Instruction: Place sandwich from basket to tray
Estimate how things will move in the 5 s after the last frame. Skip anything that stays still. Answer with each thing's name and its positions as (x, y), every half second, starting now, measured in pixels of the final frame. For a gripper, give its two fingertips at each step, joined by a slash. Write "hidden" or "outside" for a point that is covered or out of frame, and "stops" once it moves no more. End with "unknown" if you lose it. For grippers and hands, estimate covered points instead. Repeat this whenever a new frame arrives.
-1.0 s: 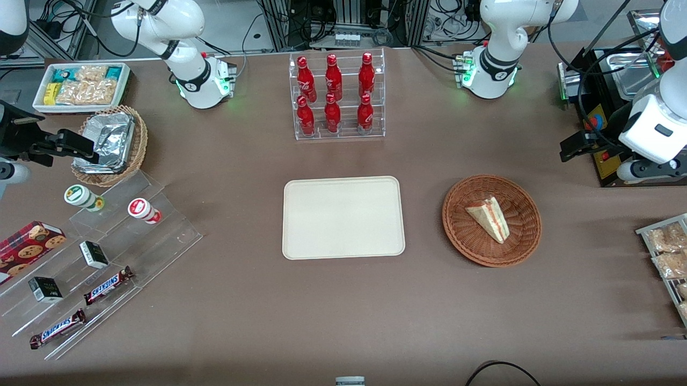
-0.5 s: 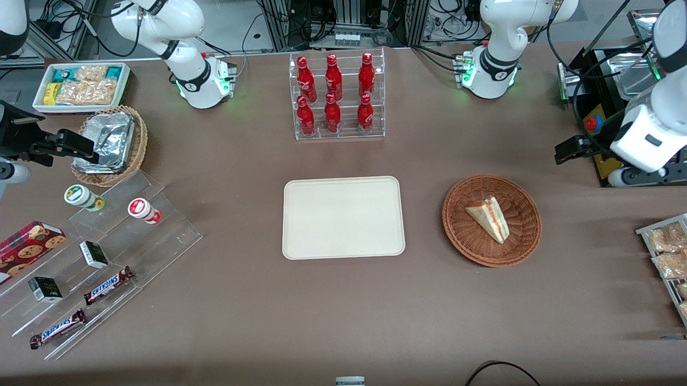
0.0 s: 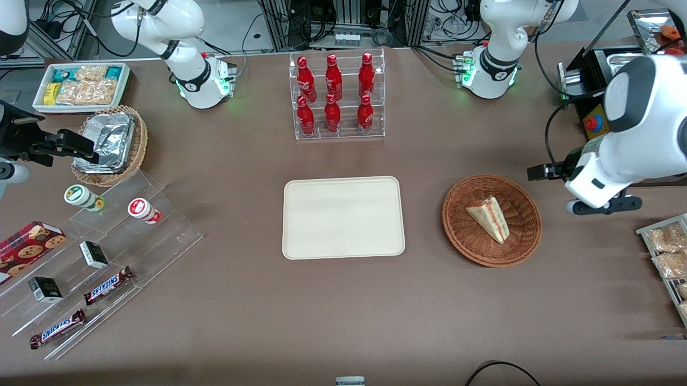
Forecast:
wedge sandwich: (489, 219) (489, 219) (489, 219) (489, 219) (489, 219) (489, 219) (480, 220) (456, 223) (432, 226) (374, 223) (347, 221)
gripper: (532, 176)/(569, 172) (502, 195)/(535, 188) (491, 210)/(517, 196) (492, 219)/(509, 197) (487, 218)/(502, 196) (478, 217)/(494, 196) (481, 212)/(488, 204) (475, 205)/(479, 202) (426, 208)/(430, 206) (367, 203)/(372, 202) (344, 203)/(348, 202)

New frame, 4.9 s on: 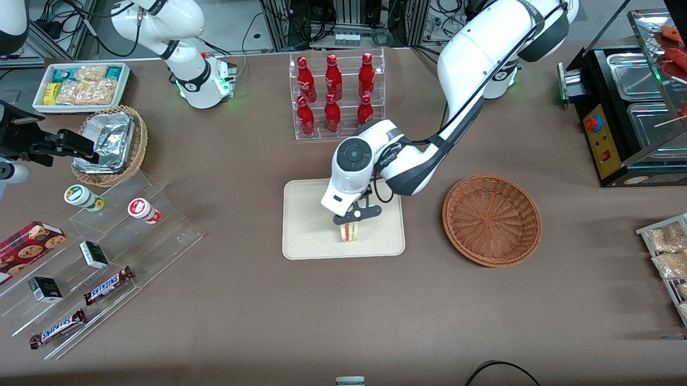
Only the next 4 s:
gripper: (345, 203)/(350, 202) (341, 206)/(346, 205) (332, 209)/(349, 205) (331, 207)/(362, 199) (347, 215)/(380, 204) (401, 234)/(434, 221) (453, 222)/(489, 214) (484, 200)/(522, 200) (545, 173)/(585, 177)

